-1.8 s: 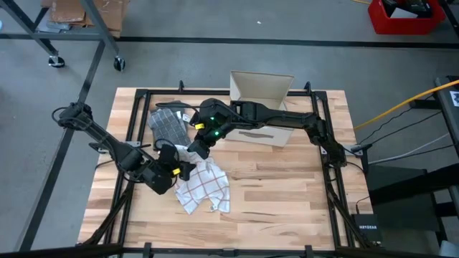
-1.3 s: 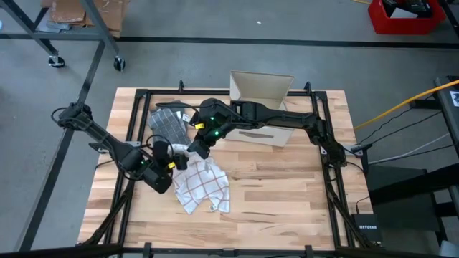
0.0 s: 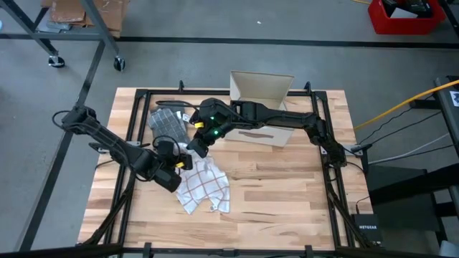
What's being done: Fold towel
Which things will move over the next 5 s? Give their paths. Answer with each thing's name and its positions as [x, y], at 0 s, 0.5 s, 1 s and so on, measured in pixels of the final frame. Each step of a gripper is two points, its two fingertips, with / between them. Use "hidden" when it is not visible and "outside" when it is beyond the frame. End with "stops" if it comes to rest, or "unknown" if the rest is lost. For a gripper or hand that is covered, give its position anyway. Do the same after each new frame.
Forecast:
white checked towel: [197, 178] [197, 178] [197, 178] [195, 178] [192, 175] [191, 172] [191, 171] [192, 171] [191, 170] [181, 162] [180, 171]
robot's left gripper: [182, 156]/[190, 157] [183, 162]/[190, 162] [185, 163]/[187, 163] [175, 187]/[175, 187] [151, 179]/[151, 179] [148, 138]/[148, 138] [147, 137]/[147, 137] [150, 138]/[150, 138] [163, 137]/[163, 137] [140, 114]/[140, 114] [142, 132]/[142, 132]
robot's right gripper: [187, 149]/[187, 149] [187, 149]/[187, 149] [187, 149]/[187, 149] [189, 149]/[189, 149] [196, 146]/[196, 146] [196, 138]/[196, 138] [181, 140]/[186, 134] [161, 146]/[163, 133] [160, 150]/[163, 137] [159, 166]/[160, 152] [155, 150]/[158, 135]

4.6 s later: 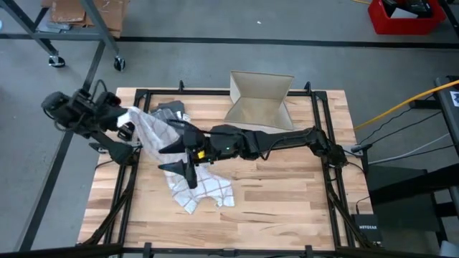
white checked towel: [179, 161] [181, 174] [182, 175] [184, 175] [185, 176] [185, 170] [187, 162] [190, 154] [188, 149] [184, 146] [182, 145]
robot's left gripper: [132, 113]/[132, 113] [147, 140]/[147, 140] [166, 164]/[166, 164] [174, 145]/[174, 145] [173, 137]/[173, 137] [169, 118]/[169, 118] [164, 94]/[164, 94] [162, 94]/[162, 94] [160, 92]/[160, 92] [145, 84]/[145, 84] [138, 89]/[138, 89]
robot's right gripper: [158, 165]/[159, 151] [155, 149]/[158, 135] [161, 166]/[161, 149] [165, 174]/[168, 158] [166, 164]/[172, 148] [170, 167]/[178, 154] [167, 163]/[176, 154] [176, 156]/[186, 150] [169, 153]/[177, 150] [169, 160]/[169, 160] [197, 147]/[197, 147]

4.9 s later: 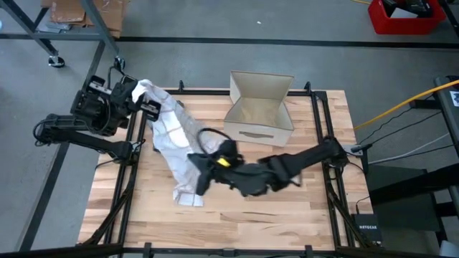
white checked towel: [181, 143] [185, 154] [187, 162] [189, 168] [189, 169] [189, 170] [188, 171] stops
robot's left gripper: [138, 84]/[138, 84] [137, 109]/[137, 109] [150, 125]/[150, 125] [160, 130]/[160, 130] [166, 134]/[166, 134] [167, 135]/[167, 135] [159, 143]/[159, 143] [153, 149]/[153, 149] [149, 155]/[149, 155] stops
robot's right gripper: [188, 153]/[188, 153] [208, 156]/[208, 156] [209, 192]/[209, 192] [210, 202]/[211, 200] [205, 220]/[211, 211] [212, 217]/[220, 209] [212, 188]/[219, 179] [203, 175]/[209, 165] [190, 170]/[194, 159] [181, 177]/[182, 166] [190, 184]/[190, 178]

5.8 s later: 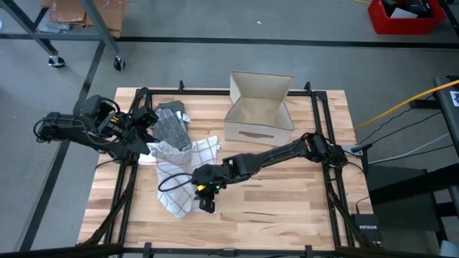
robot's right gripper: [195, 199]/[196, 194] [193, 194]/[194, 189] [193, 187]/[195, 183] [190, 175]/[192, 170] [181, 162]/[183, 157] [180, 180]/[180, 175] [180, 175]/[181, 170] [178, 163]/[179, 158] [174, 164]/[175, 159] [175, 171]/[175, 166] [172, 177]/[172, 172]

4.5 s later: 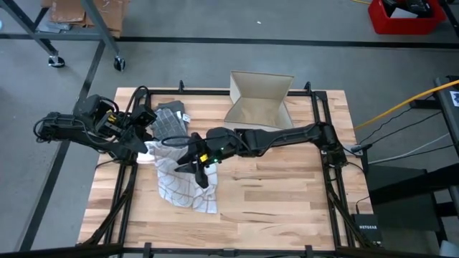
white checked towel: [184, 172] [184, 172] [184, 173] [184, 174] [184, 175] [185, 175] [194, 165] [214, 139] [228, 106] [235, 86] [229, 119]
robot's left gripper: [146, 152]/[146, 152] [147, 152]/[147, 152] [146, 152]/[146, 152] [147, 152]/[146, 152] [146, 152]/[146, 152] [143, 151]/[143, 151] [152, 131]/[152, 131] [147, 75]/[147, 75] [149, 38]/[149, 38] [151, 1]/[151, 1] [148, 40]/[148, 40]
robot's right gripper: [175, 171]/[175, 166] [172, 177]/[172, 172] [175, 183]/[175, 178] [180, 188]/[179, 183] [186, 191]/[186, 187] [196, 187]/[196, 186] [223, 172]/[223, 172] [255, 124]/[255, 124] [295, 80]/[295, 80] [318, 60]/[318, 60] [311, 72]/[311, 72]

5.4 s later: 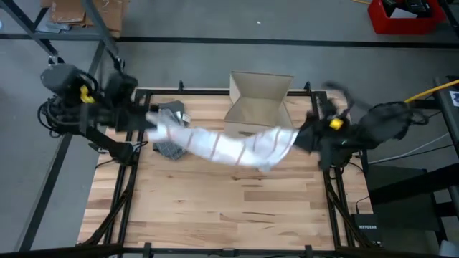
white checked towel: [225, 145] [219, 172] [212, 199] [206, 223] [203, 225] [206, 216] [210, 203] [211, 200] [209, 206] [208, 209] [207, 211]
robot's left gripper: [155, 121]/[155, 121] [144, 189]/[144, 189] [129, 253]/[129, 253] outside outside [141, 194]/[141, 194] [156, 168]/[156, 168] [163, 160]/[163, 160] [150, 184]/[150, 184] [140, 202]/[140, 202] [139, 226]/[139, 226]
robot's right gripper: [277, 136]/[277, 136] [262, 217]/[262, 217] [276, 257]/[276, 257] outside outside [265, 217]/[265, 217] [274, 179]/[274, 179] [271, 172]/[271, 172] [272, 203]/[272, 203] [260, 241]/[260, 241] [262, 254]/[262, 254]

